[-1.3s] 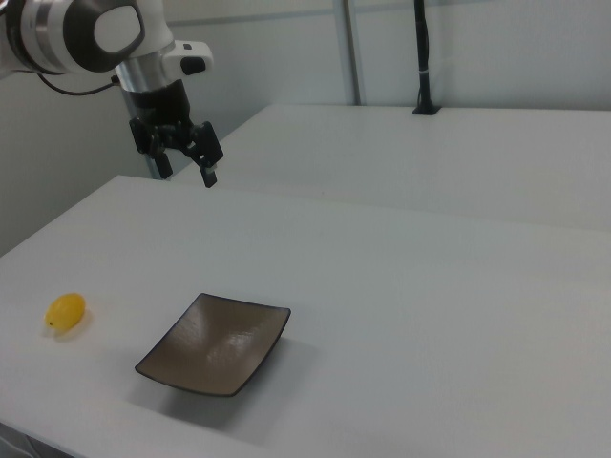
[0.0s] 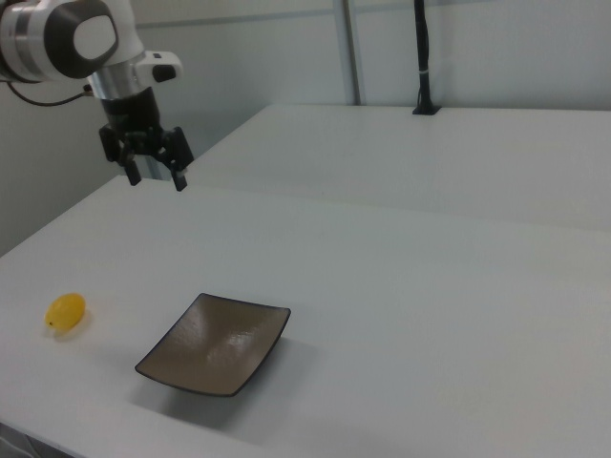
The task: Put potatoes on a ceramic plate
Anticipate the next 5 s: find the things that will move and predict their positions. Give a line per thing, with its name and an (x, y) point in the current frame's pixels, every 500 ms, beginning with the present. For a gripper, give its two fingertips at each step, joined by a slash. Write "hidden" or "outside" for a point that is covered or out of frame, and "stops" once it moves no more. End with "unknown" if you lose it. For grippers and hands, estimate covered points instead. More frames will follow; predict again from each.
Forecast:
yellow potato: (66, 312) (66, 312) (66, 312) (66, 312) (66, 312) (65, 313) (65, 313) (63, 314) (61, 300) (59, 259) (62, 205)
gripper: (181, 189)/(139, 184) (105, 187)/(65, 182) (40, 205)/outside (48, 246)/(9, 243) (64, 288)/(27, 284) (76, 309)/(40, 305) (80, 315)/(43, 313) (79, 323)/(52, 324) (77, 321)/(52, 322) (77, 269)/(52, 269) (82, 219)/(58, 216)

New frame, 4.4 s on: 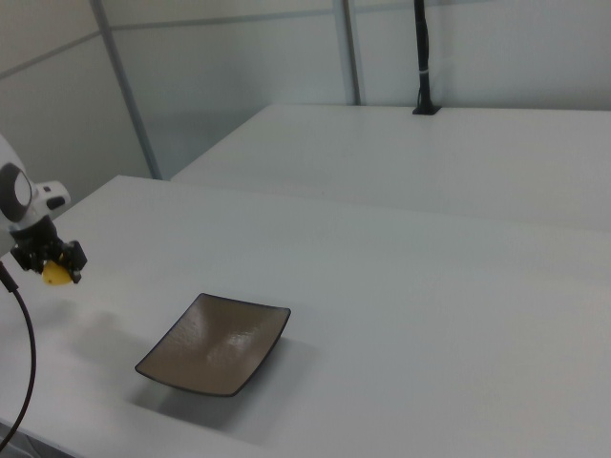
yellow potato: (59, 270) (60, 214) (98, 200) (143, 195) (167, 248) (191, 302) (212, 340) (221, 346) stops
gripper: (77, 282)/(52, 282) (79, 227)/(54, 224) (108, 205)/(85, 201) (159, 216)/(135, 211) (196, 268)/(172, 261) (215, 325)/(192, 317) (228, 361)/(204, 353) (239, 359)/(204, 346) (245, 300)/(210, 288) (219, 215)/(186, 201) (223, 197)/(190, 181)

